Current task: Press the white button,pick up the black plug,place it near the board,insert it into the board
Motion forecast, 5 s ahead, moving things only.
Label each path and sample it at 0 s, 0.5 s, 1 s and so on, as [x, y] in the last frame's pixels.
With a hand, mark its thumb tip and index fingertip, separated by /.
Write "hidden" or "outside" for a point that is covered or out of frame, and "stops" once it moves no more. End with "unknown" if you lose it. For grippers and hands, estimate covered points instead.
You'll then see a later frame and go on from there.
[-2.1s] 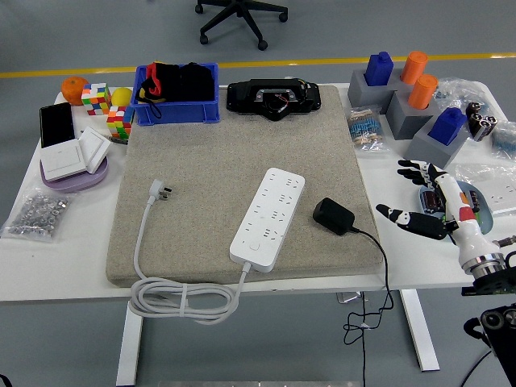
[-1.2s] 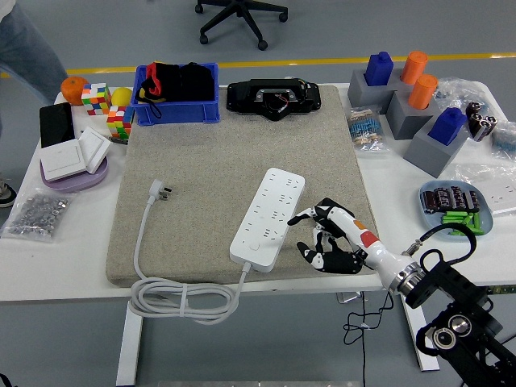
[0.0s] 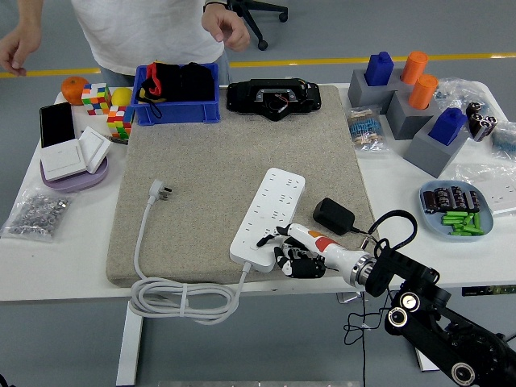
robot hand: [276, 248]/[257, 245] [275, 248]/[257, 246] [276, 249]/[257, 247] [269, 249]/[249, 246] [269, 249]/[250, 248] [272, 246]/[253, 248] [274, 245]/[255, 248] [275, 244]/[257, 248] [273, 229]/[254, 229] [294, 197]/[274, 191] [302, 204]/[303, 170]
human hand on the left: [16, 66]/[24, 74] [175, 128]/[179, 138] [214, 144]/[214, 157] [242, 204]/[227, 241] [248, 219]/[231, 261] [250, 219]/[235, 261] [250, 219]/[235, 261] [251, 219]/[235, 262] [250, 219]/[235, 262] [248, 219]/[237, 263] [239, 230]/[240, 256]
human hand on the right: [220, 40]/[228, 44] [244, 80]/[266, 80] [245, 89]/[270, 89] stops

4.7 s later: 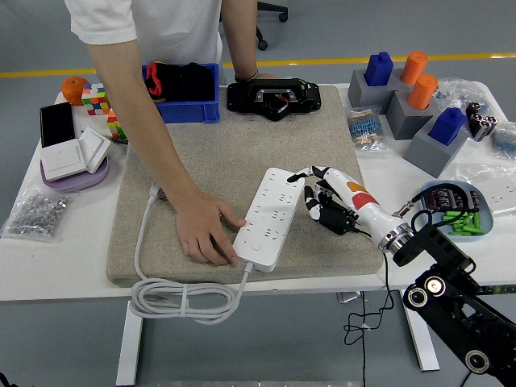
black plug adapter: [334, 216] [334, 216] [334, 216] [334, 216] [334, 216] [334, 216] [334, 216] [332, 212] [310, 201] [292, 202] [287, 195]
robot hand: [307, 187]/[288, 181] [298, 216]/[313, 163] [313, 223]/[328, 173] [325, 237]/[330, 189] [330, 231]/[329, 187] [328, 228]/[326, 193] [327, 227]/[322, 201] [326, 222]/[320, 198] [304, 214]/[303, 188] [288, 215]/[285, 188] [283, 208]/[280, 182]
human hand on the left: [245, 223]/[239, 263] [235, 234]/[241, 251] [235, 234]/[242, 251] [236, 234]/[242, 251] [236, 234]/[241, 251] [236, 234]/[241, 251] [236, 234]/[241, 251] [236, 234]/[241, 251] [237, 231]/[241, 251] [239, 228]/[241, 251] [239, 227]/[241, 251]

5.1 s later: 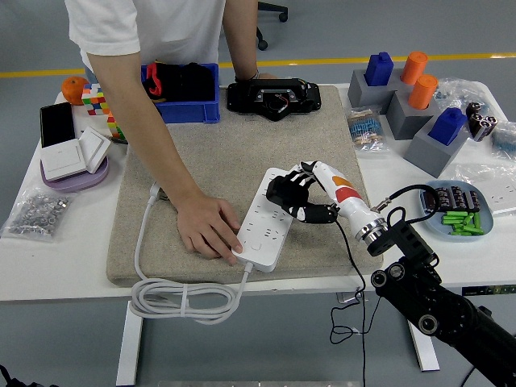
black plug adapter: [287, 193] [293, 192] [296, 194] [296, 192] [297, 194] stops
robot hand: [283, 206]/[280, 180] [289, 206]/[285, 179] [291, 208]/[289, 181] [292, 205]/[289, 179] [294, 207]/[290, 182] [294, 208]/[291, 182] [295, 209]/[292, 183] [296, 210]/[294, 184] [296, 210]/[295, 185] [295, 210]/[294, 183] [293, 214]/[295, 177]
human hand on the left: [239, 227]/[241, 251] [239, 227]/[241, 251] [239, 227]/[241, 251] [242, 226]/[241, 253] [250, 222]/[239, 261] stops

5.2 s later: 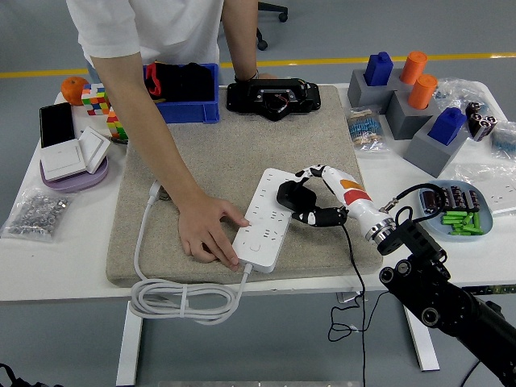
black plug adapter: [297, 197] [295, 194] [295, 194] [295, 194] [295, 194] [295, 195] [295, 194] [292, 193] [287, 194] stops
robot hand: [292, 215]/[295, 175] [285, 214]/[289, 166] [279, 207]/[285, 155] [281, 206]/[289, 152] [274, 222]/[281, 179] [275, 223]/[281, 183] [280, 224]/[287, 184] [278, 225]/[286, 184] [269, 229]/[276, 188] [268, 228]/[273, 189] [269, 197]/[272, 156]

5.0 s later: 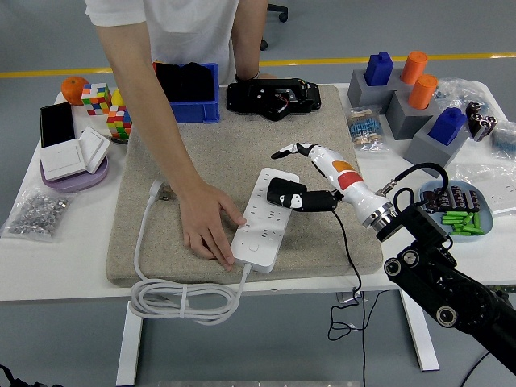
robot hand: [269, 197]/[272, 156] [335, 167]/[347, 128] [399, 168]/[420, 133] [418, 180]/[441, 148] [429, 183]/[453, 153] [439, 186]/[464, 157] [447, 192]/[471, 163] [451, 194]/[476, 166] [450, 196]/[476, 170] [454, 194]/[479, 168] [458, 190]/[484, 164]
human hand on the left: [245, 223]/[233, 263] [24, 24]/[27, 34] outside outside outside outside outside outside outside outside outside
human hand on the right: [244, 90]/[269, 90] [251, 85]/[269, 89] [69, 33]/[78, 37] outside outside outside outside outside outside outside outside

